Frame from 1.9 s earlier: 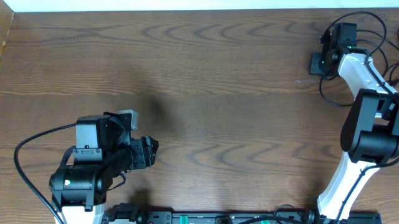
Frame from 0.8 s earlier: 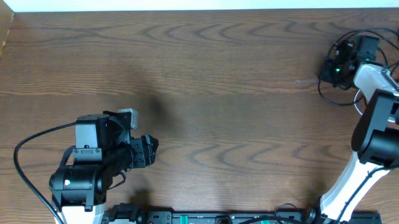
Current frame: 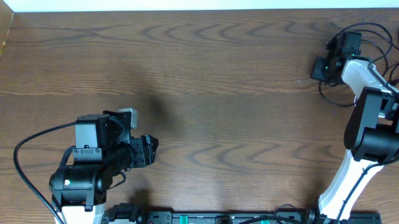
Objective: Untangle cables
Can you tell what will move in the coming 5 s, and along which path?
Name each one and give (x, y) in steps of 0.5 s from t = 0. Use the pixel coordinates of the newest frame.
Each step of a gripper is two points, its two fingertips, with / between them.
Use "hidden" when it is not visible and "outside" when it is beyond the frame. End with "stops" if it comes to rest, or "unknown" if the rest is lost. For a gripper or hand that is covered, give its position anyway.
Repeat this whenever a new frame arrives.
black cable: (363, 68) (372, 67) (375, 76) stops
white cable: (373, 106) (384, 113) (396, 117) stops
robot's left gripper: (137, 142)/(157, 141) (137, 142)/(157, 141) (137, 142)/(157, 141) (136, 140)/(156, 139) (115, 142)/(137, 142) (103, 159)/(128, 159) (103, 161)/(130, 161) (103, 161)/(130, 161) (104, 165)/(131, 165) stops
robot's right gripper: (321, 75)/(321, 75) (373, 99)/(373, 99) (371, 93)/(377, 101) (362, 67)/(376, 82) (355, 72)/(381, 82) (335, 128)/(378, 132) (320, 162)/(350, 161) (290, 211)/(333, 191) outside/(325, 214) outside outside/(333, 218)

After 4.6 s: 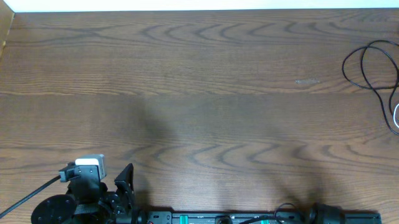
robot's right gripper: outside outside/(330, 221) (285, 219)/(327, 194) (284, 203)/(322, 179) (291, 183)/(335, 161) (294, 148)/(336, 128) (303, 126)/(343, 117) (308, 126)/(345, 125) (305, 132)/(340, 134) (306, 132)/(340, 134) (301, 133)/(335, 133)

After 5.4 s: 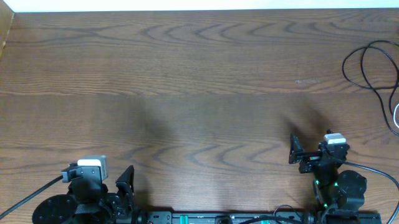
robot's left gripper: (105, 167)/(132, 167) (105, 167)/(132, 167) (104, 165)/(131, 166) (103, 161)/(131, 163) (114, 132)/(139, 135) (131, 126)/(154, 132) (130, 119)/(153, 126) (123, 121)/(146, 123) (119, 126)/(141, 125) stops

